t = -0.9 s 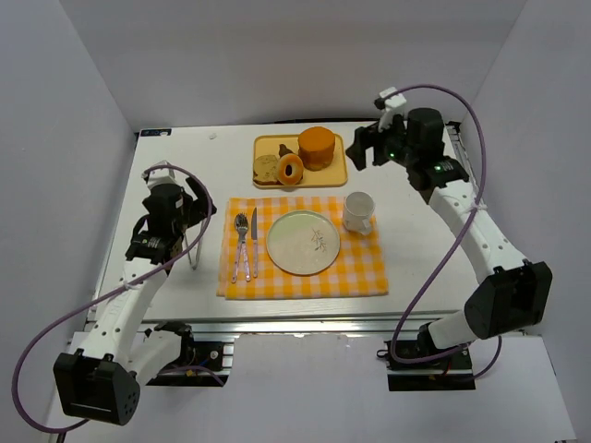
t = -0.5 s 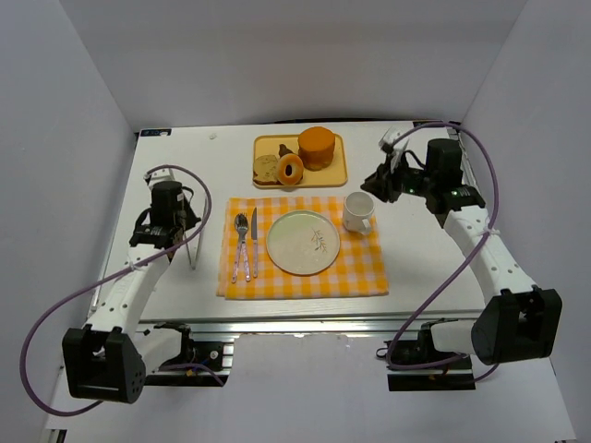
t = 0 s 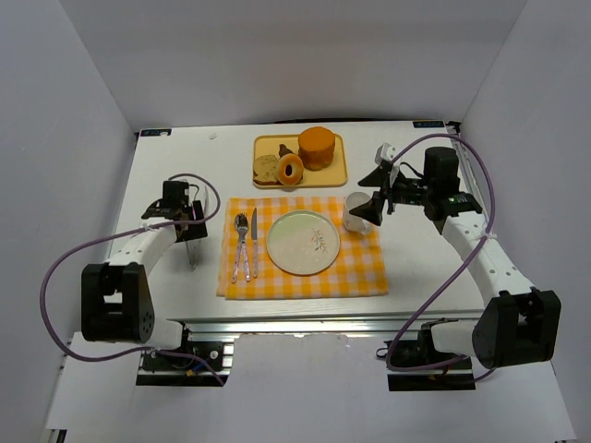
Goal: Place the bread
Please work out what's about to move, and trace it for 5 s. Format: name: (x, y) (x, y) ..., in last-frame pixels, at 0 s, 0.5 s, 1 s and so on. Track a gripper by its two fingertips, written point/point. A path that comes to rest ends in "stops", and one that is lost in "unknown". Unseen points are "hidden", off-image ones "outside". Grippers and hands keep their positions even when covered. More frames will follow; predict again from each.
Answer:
metal tongs: (195, 226) (195, 226) (192, 225) (203, 200) (226, 190) (252, 185) (260, 186) (260, 186) (257, 185) (259, 234) (270, 254)
orange bagel: (290, 170) (290, 170) (290, 170) (290, 170) (290, 170) (290, 170) (290, 170) (293, 168) (291, 161) (299, 210) (311, 235)
robot's left gripper: (173, 239)/(198, 235) (185, 234)/(207, 233) (188, 229)/(198, 228) (201, 211)/(203, 211) (241, 183)/(250, 180) (255, 183)/(265, 181) (255, 191)/(267, 191) (258, 191)/(267, 191) (256, 189)/(262, 189) (259, 242)/(264, 243) (269, 259)/(277, 260)
robot's right gripper: (349, 210)/(358, 183) (351, 209)/(361, 183) (354, 207)/(365, 182) (356, 206)/(367, 182) (356, 208)/(368, 183) stops

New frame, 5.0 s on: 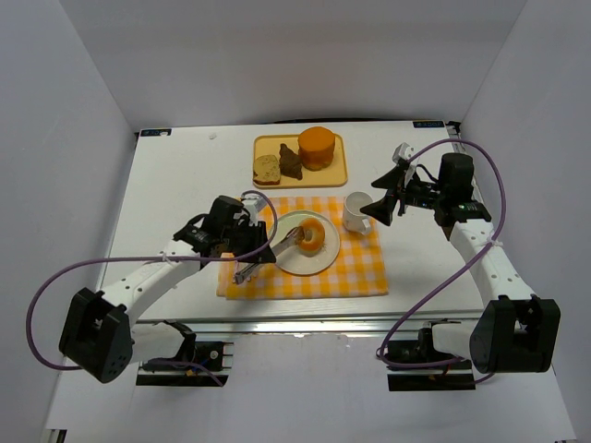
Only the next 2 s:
metal tongs: (270, 254) (264, 239) (209, 206) (198, 208) (190, 209)
robot's left gripper: (269, 259)/(276, 259) (267, 250)/(280, 252) (231, 213)/(233, 213) (190, 219)/(194, 219) (179, 216)/(204, 216)

